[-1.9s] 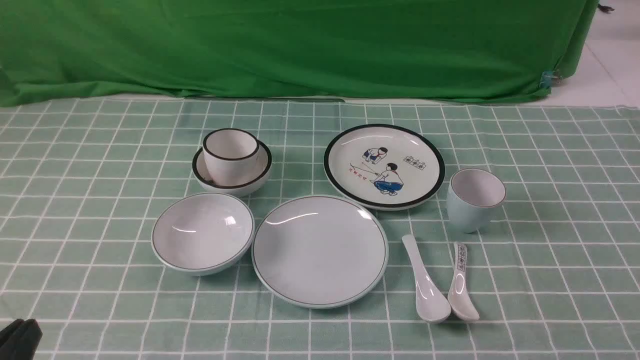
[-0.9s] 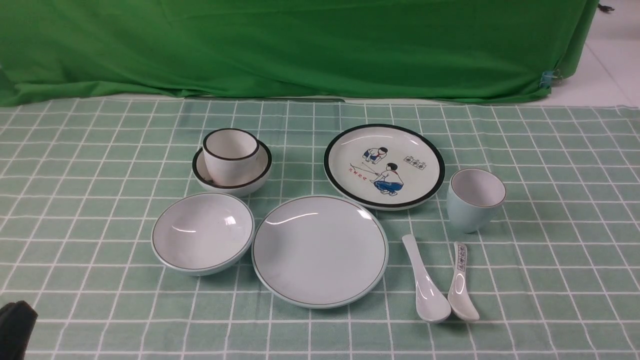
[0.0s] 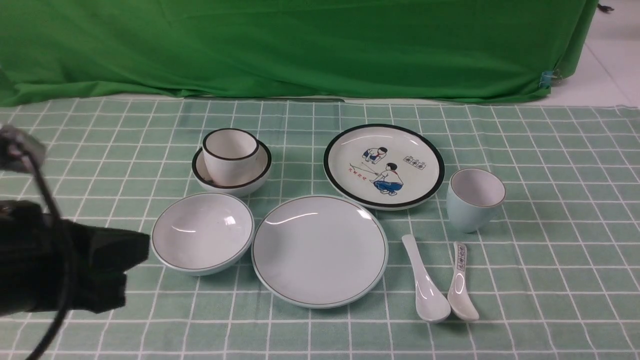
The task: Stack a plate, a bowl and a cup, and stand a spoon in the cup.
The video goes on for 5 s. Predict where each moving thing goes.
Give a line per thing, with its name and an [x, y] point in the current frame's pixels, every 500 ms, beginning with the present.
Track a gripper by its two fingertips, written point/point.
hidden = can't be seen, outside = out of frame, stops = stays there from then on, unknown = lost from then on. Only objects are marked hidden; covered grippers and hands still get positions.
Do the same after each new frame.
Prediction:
pale blue bowl: [203, 233] [203, 233] [203, 233] [204, 231] [193, 229] [261, 229] [303, 235] [317, 239] [321, 240] stops
robot's left gripper: [126, 240]/[127, 241] [211, 281]/[213, 283] [179, 241]/[198, 266] [201, 237]/[216, 265] [205, 256]/[207, 261] [257, 246]/[258, 248] [331, 245]/[332, 247] [329, 253]/[331, 263] [335, 221]/[351, 262] [291, 154]/[291, 155] [182, 259]/[183, 259]
robot's right gripper: outside outside outside outside outside outside outside outside outside [502, 231]/[523, 220] [437, 192]/[458, 180]

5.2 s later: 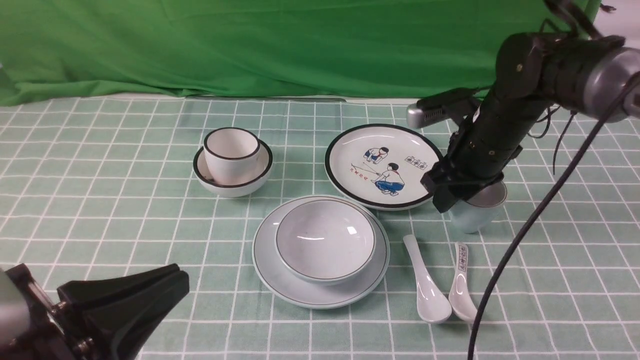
pale blue cup: [475, 200] [430, 204] [354, 213] [344, 225] [338, 226] [332, 227] stops
plain white spoon: [426, 283] [426, 283] [426, 283] [426, 283] [426, 283] [426, 283] [426, 283] [426, 283] [429, 283] [462, 247] [362, 178]
white spoon with printed handle: [462, 285] [462, 285] [462, 285] [462, 285] [462, 285] [462, 285] [462, 285] [462, 285] [464, 287] [540, 267] [553, 243]
robot's right gripper: [432, 205]/[449, 195] [414, 191]/[419, 188] [317, 237]/[321, 232] [310, 242]/[316, 237] [302, 229]/[322, 212] [440, 194]/[456, 179] [419, 256]/[441, 247] [403, 261]/[425, 252] [401, 261]/[420, 253] [418, 212]/[429, 207] [342, 143]/[356, 135]

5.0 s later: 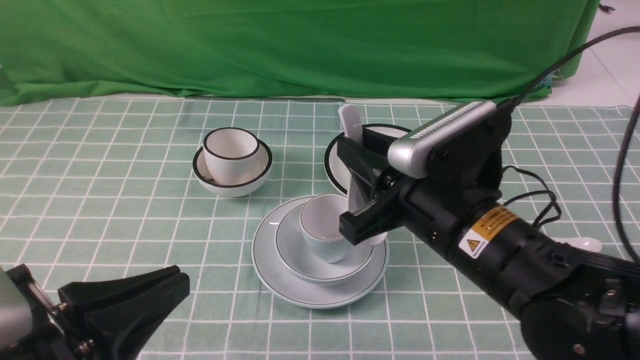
plain white spoon: [362, 178] [330, 181] [317, 193] [317, 202] stops
robot's left gripper: [181, 272]/[182, 273] [181, 272]/[182, 273] [181, 272]/[182, 273] [181, 271]/[182, 272] [157, 258]/[158, 259] [146, 293]/[147, 294] [145, 292]/[146, 293] [145, 292]/[146, 293] [145, 292]/[146, 294] [145, 292]/[146, 293] [79, 251]/[81, 252]
robot's right gripper: [342, 143]/[356, 135] [287, 144]/[300, 136] [299, 169]/[312, 161] [291, 156]/[312, 144] [384, 217]/[391, 209] [468, 300]/[470, 297] [543, 208]/[545, 207] outside outside stops

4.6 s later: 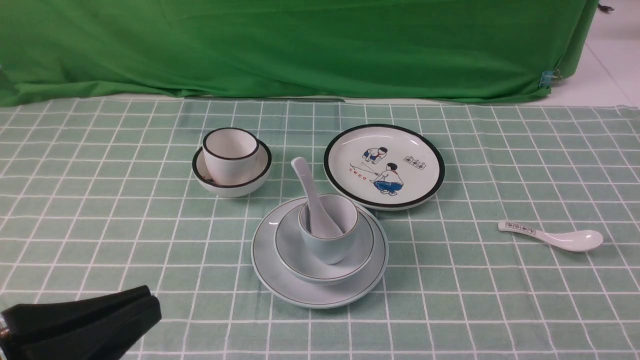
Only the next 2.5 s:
robot's left gripper: [145, 292]/[146, 293] [31, 239]/[33, 240] outside outside/[1, 332] stops

